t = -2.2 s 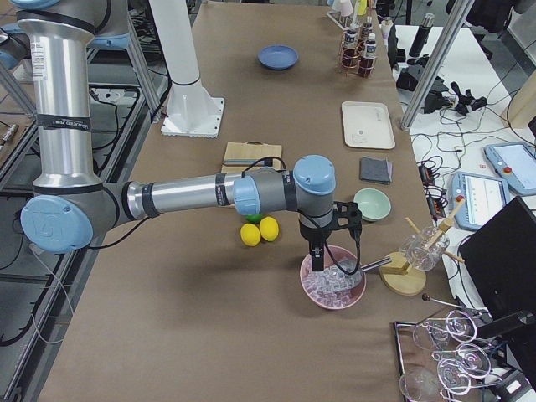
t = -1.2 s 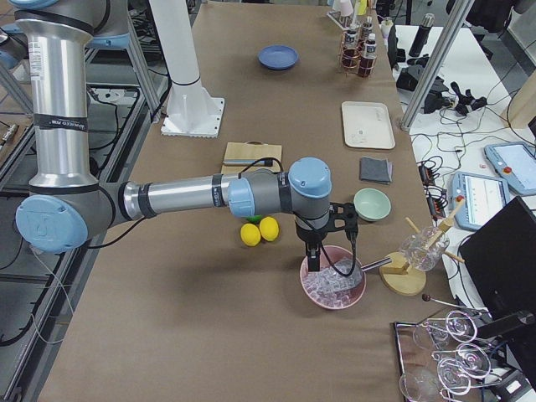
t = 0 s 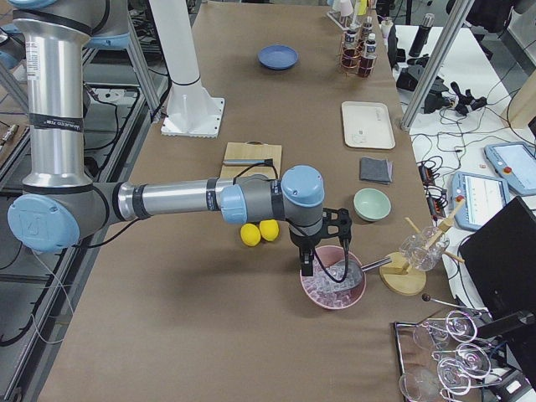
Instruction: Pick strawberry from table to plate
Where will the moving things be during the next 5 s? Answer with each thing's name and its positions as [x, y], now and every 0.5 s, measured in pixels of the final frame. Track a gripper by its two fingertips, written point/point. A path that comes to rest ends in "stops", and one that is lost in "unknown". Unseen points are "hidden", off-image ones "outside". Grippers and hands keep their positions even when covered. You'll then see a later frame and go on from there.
red strawberry: hidden [295, 189] [295, 189] hidden hidden hidden hidden hidden hidden [297, 186] [302, 178]
blue plate: [278, 57] [278, 57] [278, 57] [278, 57] [278, 57] [280, 59] [282, 63] [284, 78] [285, 93] [286, 105] [286, 109]
left gripper: [307, 276]/[307, 271] [298, 281]/[297, 276] [294, 278]/[293, 273] [295, 270]/[294, 265] [296, 261]/[295, 257] [307, 243]/[307, 238] [322, 220]/[322, 215] [314, 210]/[314, 206] [306, 201]/[306, 196] [301, 192]/[302, 187] [303, 182]/[305, 179]
right gripper: outside outside outside outside [283, 50]/[283, 47] [284, 51]/[284, 48] [285, 54]/[285, 50] [285, 67]/[285, 64] [285, 80]/[285, 77] [285, 90]/[285, 87] [284, 95]/[284, 91]

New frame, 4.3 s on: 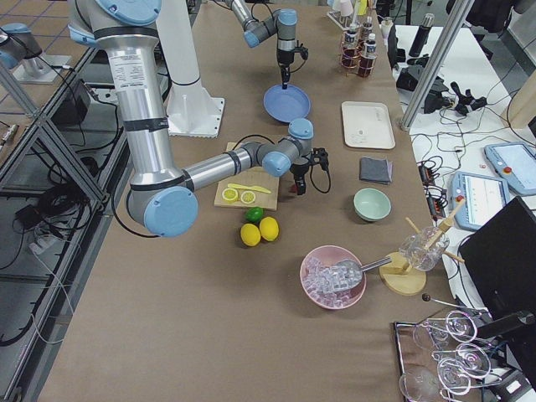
red strawberry: [295, 189] [300, 181] [305, 173] [302, 145] [297, 126] [291, 121] [284, 115] hidden hidden hidden [283, 114]
left gripper: [301, 195]/[301, 190] [302, 186]/[304, 182] [304, 177]/[307, 174] [301, 148]/[303, 145] [297, 129]/[297, 126] [290, 124]/[291, 121] [284, 118]/[284, 115] [302, 141]/[305, 138] [328, 171]/[332, 168] [337, 232]/[341, 229] [341, 279]/[345, 277]
right gripper: [285, 89]/[285, 85] [284, 93]/[284, 90] [284, 97]/[284, 94] [299, 77]/[299, 73] [309, 59]/[309, 55] [311, 48]/[311, 45] [314, 38]/[314, 35] [315, 25]/[315, 23] [316, 11]/[316, 9] outside outside

